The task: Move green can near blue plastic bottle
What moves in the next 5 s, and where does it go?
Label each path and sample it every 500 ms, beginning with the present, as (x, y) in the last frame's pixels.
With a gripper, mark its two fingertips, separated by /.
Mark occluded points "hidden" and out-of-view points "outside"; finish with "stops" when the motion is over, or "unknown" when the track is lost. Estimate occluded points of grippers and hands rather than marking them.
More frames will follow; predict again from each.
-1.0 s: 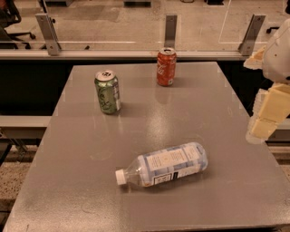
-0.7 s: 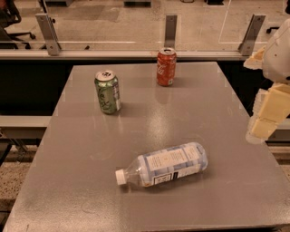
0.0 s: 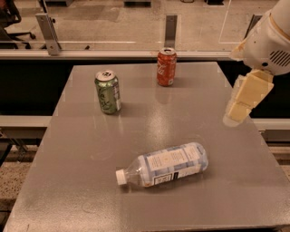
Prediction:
green can: (108, 92) (108, 92) (108, 92) (108, 92) (108, 92) (108, 92) (108, 92) (108, 92) (108, 92) (112, 94) (120, 97)
robot gripper: (230, 122)/(232, 55) (197, 109)/(206, 50) (165, 97)/(181, 45) (142, 92)/(157, 44) (127, 92)/(140, 47) (115, 94)/(127, 51) (109, 98)/(120, 57) (105, 100)/(114, 63) (103, 97)/(108, 74) (107, 97)/(111, 77) (116, 101)/(121, 79)

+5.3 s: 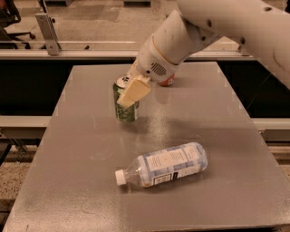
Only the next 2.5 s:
green can: (126, 99) (138, 109) (147, 119) (152, 126) (152, 128) (153, 129)
robot gripper: (122, 104)/(127, 81) (134, 114)/(140, 89) (144, 124)/(149, 98) (150, 134)/(155, 103) (152, 141)/(157, 102) (155, 149)/(160, 101)

